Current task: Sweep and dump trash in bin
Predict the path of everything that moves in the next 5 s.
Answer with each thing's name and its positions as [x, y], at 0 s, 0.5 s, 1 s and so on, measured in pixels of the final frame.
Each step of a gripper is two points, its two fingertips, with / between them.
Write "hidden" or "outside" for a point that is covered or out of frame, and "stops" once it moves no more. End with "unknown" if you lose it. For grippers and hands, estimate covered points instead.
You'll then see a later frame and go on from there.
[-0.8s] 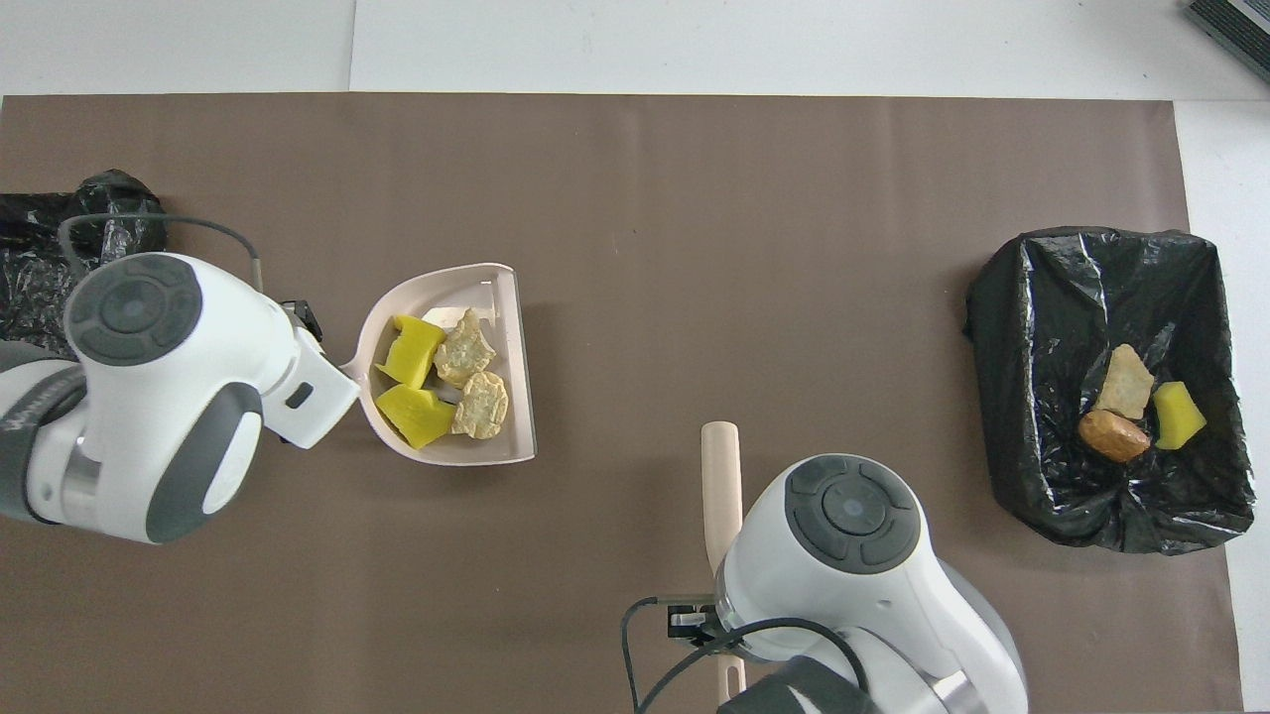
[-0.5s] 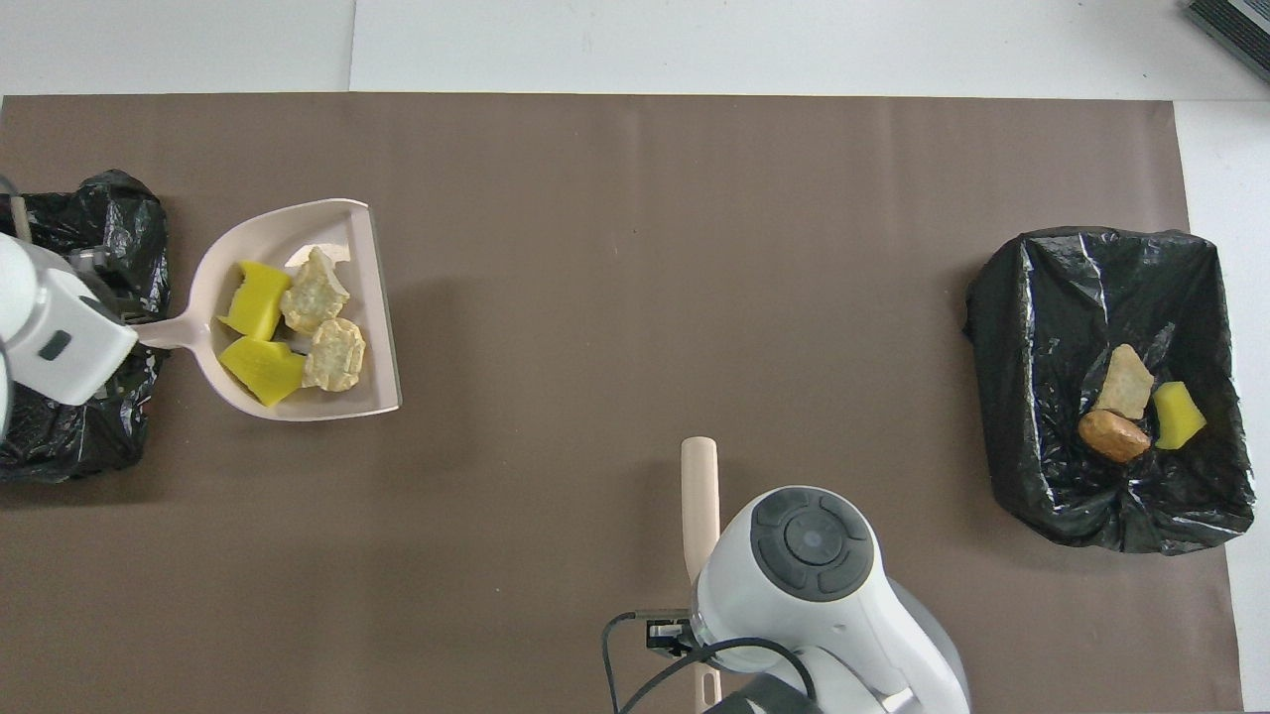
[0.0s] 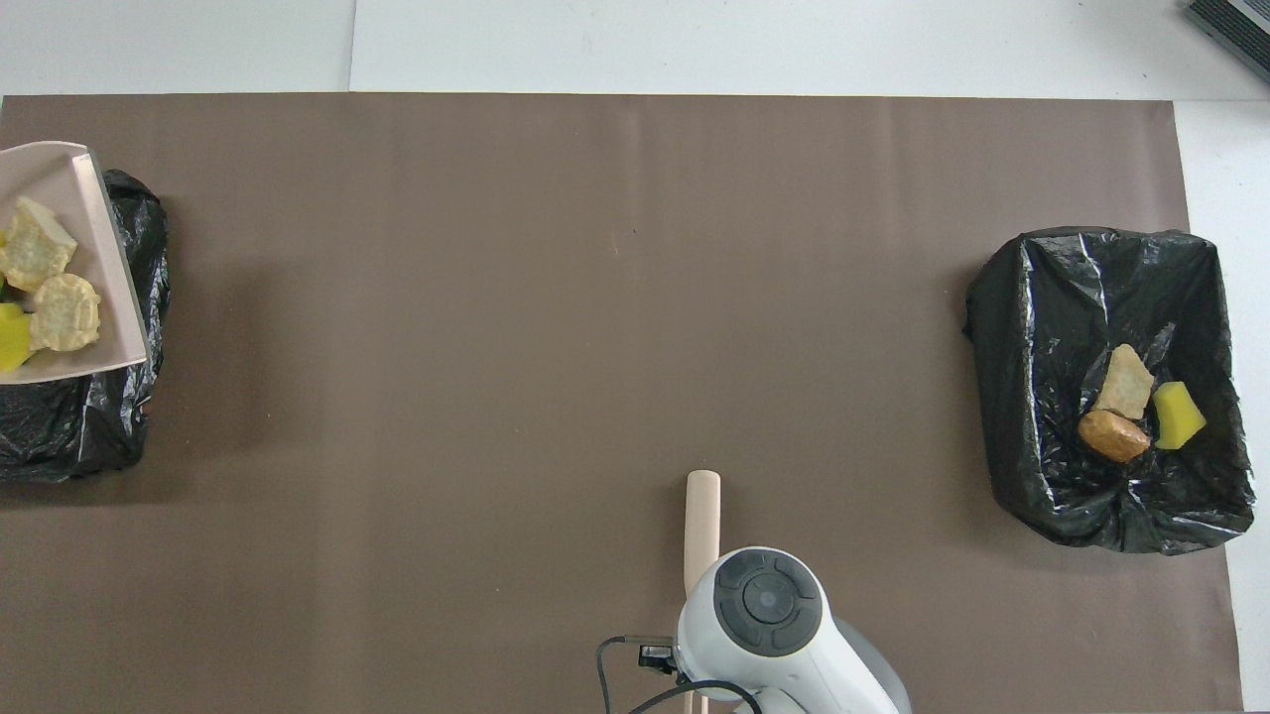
beige dustpan: [30, 264] hidden hidden hidden hidden hidden [48, 256] [305, 251] [485, 268] [605, 272] [633, 257]
robot's left gripper: outside outside outside outside outside outside outside [190, 315]/[174, 288] [506, 360]/[482, 347] [627, 340]/[601, 338] [657, 322]/[632, 324]
robot's right gripper: [709, 672]/[686, 670] [686, 694]/[664, 694] [697, 690]/[675, 689] [690, 684]/[669, 683] [705, 676]/[637, 671] [747, 630]/[661, 625] [848, 562]/[755, 558] [1011, 468]/[908, 474] [1158, 430]/[1047, 431] [1211, 382]/[1098, 377] [1236, 387]/[1124, 376]

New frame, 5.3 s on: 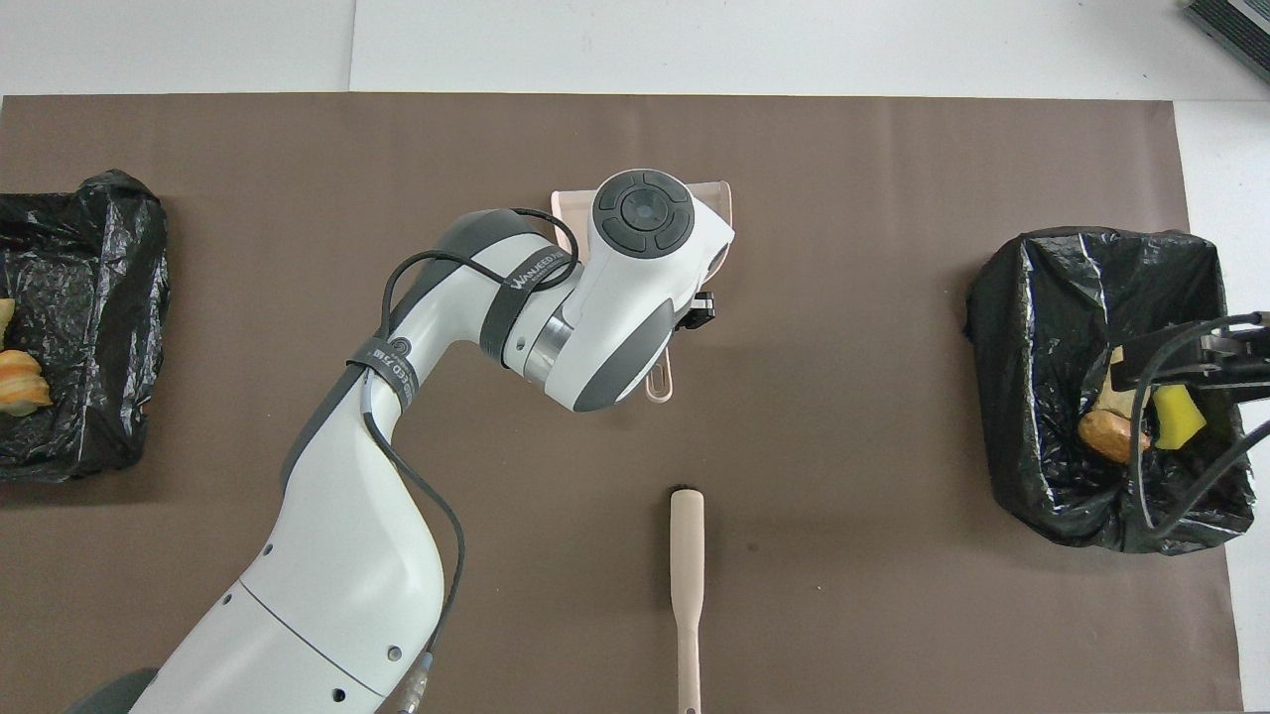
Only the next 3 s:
robot's left gripper: [665, 325]/[633, 328] [666, 311]/[591, 309] [526, 295]/[441, 282] [320, 303]/[220, 279] [207, 319]/[93, 298] [179, 319]/[65, 301] [138, 321]/[22, 309]

